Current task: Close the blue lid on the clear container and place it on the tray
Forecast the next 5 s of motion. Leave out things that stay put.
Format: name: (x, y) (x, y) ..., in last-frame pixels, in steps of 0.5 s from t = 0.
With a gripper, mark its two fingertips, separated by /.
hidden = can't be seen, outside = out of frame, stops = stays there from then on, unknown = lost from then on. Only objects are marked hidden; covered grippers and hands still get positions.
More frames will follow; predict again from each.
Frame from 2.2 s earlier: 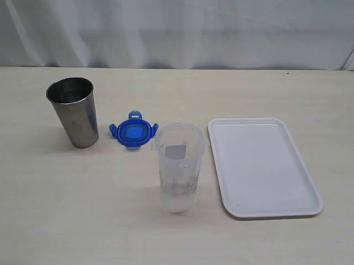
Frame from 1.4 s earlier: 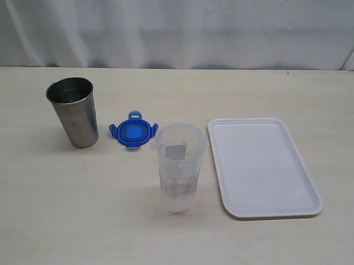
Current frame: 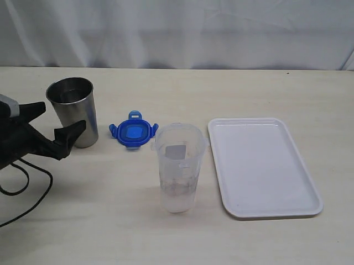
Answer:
robot's left gripper: (46, 105)/(84, 123) (56, 98)/(91, 116) (64, 91)/(98, 111) (66, 90)/(99, 109) (67, 90)/(100, 110) (67, 90)/(100, 110) (68, 91)/(100, 111) (67, 90)/(100, 110) (65, 90)/(99, 109) (69, 92)/(95, 107) (71, 93)/(96, 107)

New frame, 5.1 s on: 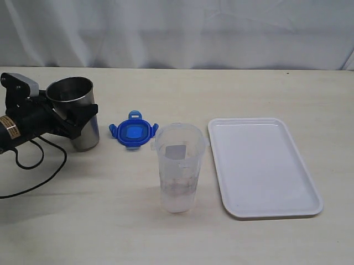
stainless steel cup: (75, 113) (79, 91) (108, 84) (123, 88) (129, 88) (131, 83) (142, 86) (151, 89) (151, 85) (149, 81) (157, 83)
robot's left gripper: (71, 92)/(97, 105) (78, 68)/(104, 86) (106, 56)/(132, 80) (126, 65)/(150, 92) (132, 65)/(155, 93) (132, 63)/(155, 89) (150, 68)/(171, 99) (155, 66)/(173, 103) (158, 63)/(175, 103) (152, 56)/(173, 88) (158, 53)/(180, 83)

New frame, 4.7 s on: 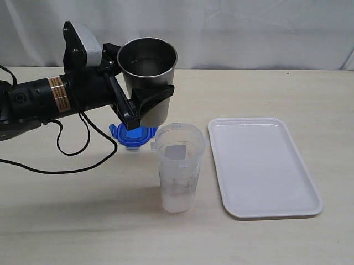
stainless steel cup: (148, 79) (161, 84) (167, 87) (171, 89) stops
robot's left gripper: (152, 56)/(173, 87) (165, 59)/(187, 89) (175, 67)/(191, 106) (176, 66)/(189, 109) (176, 65)/(188, 110) (176, 65)/(187, 110) (177, 64)/(187, 111) (177, 62)/(186, 109) (178, 61)/(184, 108) stops

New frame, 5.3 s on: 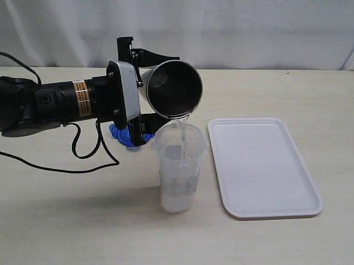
stainless steel cup: (173, 89) (162, 81) (137, 65) (105, 61) (83, 60) (87, 67) stops
robot's left gripper: (179, 61)/(183, 108) (171, 65)/(180, 110) (127, 38)/(159, 57) (82, 30)/(115, 38) (72, 43)/(101, 49) (77, 52)/(106, 58) (76, 54)/(106, 60) (76, 63)/(106, 69) (66, 80)/(98, 85) (30, 76)/(58, 76) (10, 74)/(20, 74)

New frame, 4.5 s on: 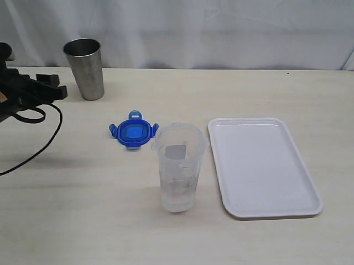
blue plastic lid: (134, 131) (134, 131) (134, 131) (134, 131) (134, 131) (134, 131) (133, 132) (129, 128) (127, 102) (152, 72) (163, 63)
robot's left gripper: (30, 76)/(58, 76) (10, 74)/(20, 74) (49, 129)/(69, 124) (90, 120)/(107, 118) (88, 124)/(105, 124) (97, 128)/(116, 128) (106, 128)/(122, 126) (115, 128)/(116, 128) (117, 76)/(118, 76) (156, 52)/(158, 53) (183, 48)/(183, 50)

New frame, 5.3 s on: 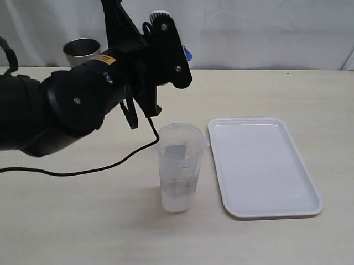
blue plastic lid: (169, 57) (178, 77) (178, 90) (178, 95) (184, 99) (191, 102) (184, 109) (177, 116) (186, 118) stops
robot's left gripper: (160, 40)/(161, 42) (183, 64)/(184, 67) (177, 76)/(178, 78) (171, 83)/(171, 85) (181, 89)/(181, 91) (187, 92)/(187, 94) (184, 100)/(184, 102) (182, 111)/(182, 113) (187, 115)/(187, 117) (187, 115)/(187, 117) (185, 117)/(185, 119)

